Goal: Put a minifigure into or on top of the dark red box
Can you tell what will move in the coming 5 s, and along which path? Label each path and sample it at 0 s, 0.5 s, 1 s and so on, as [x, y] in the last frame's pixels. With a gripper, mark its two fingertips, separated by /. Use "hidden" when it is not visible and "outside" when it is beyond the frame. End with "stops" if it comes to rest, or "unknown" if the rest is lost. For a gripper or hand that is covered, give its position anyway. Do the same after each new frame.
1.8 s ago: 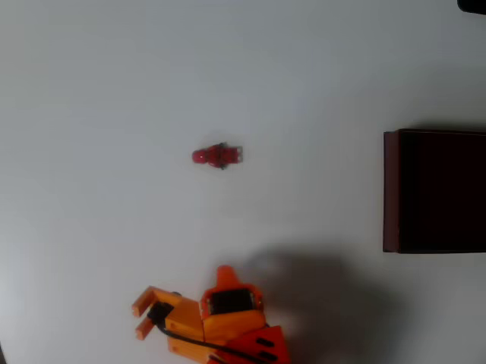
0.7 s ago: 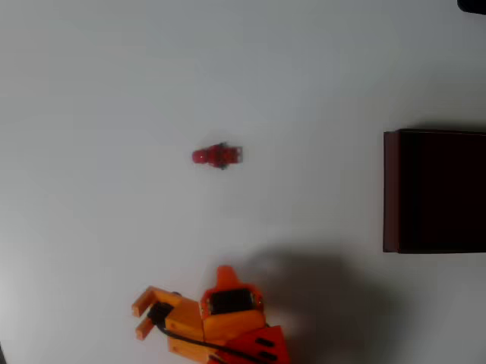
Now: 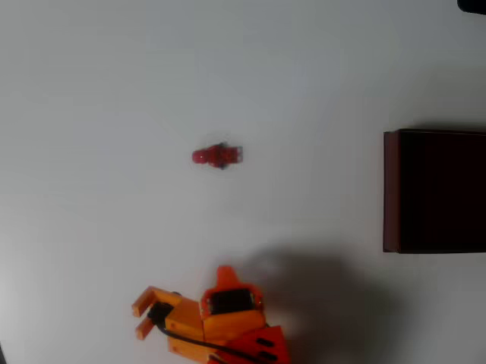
gripper: [225, 272]/[225, 272] [227, 272]/[227, 272] [220, 269]/[221, 262] [204, 258]/[206, 234] [183, 216]/[182, 174] [150, 196]/[149, 149] [192, 175]/[199, 130] [222, 188]/[231, 147] [203, 186]/[211, 145] [184, 179]/[188, 140] [173, 175]/[172, 135]

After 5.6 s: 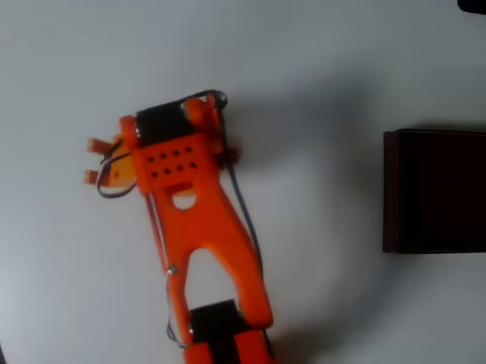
red minifigure: [218, 155] [218, 155] [218, 155] hidden hidden hidden hidden hidden [311, 233] [392, 235] hidden
gripper: [191, 177]/[191, 139] [197, 181]/[198, 144] [199, 180]/[200, 144] [209, 180]/[210, 147] [208, 181]/[208, 164] [213, 183]/[214, 175] [212, 184]/[213, 175] [243, 206]/[246, 196] [287, 234]/[292, 225] [380, 229]/[389, 224] [441, 207]/[450, 203]

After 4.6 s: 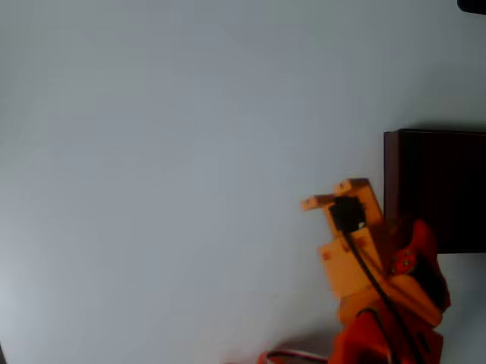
red minifigure: [412, 236] hidden hidden hidden [439, 202] stops
gripper: [404, 229]/[413, 225] [446, 205]/[454, 201] [443, 200]/[453, 195] [431, 201]/[462, 183] [337, 211]/[360, 181] [240, 259]/[249, 234] [225, 272]/[225, 272] [226, 273]/[226, 273] [217, 272]/[217, 272] [212, 275]/[212, 275] [209, 276]/[209, 276]

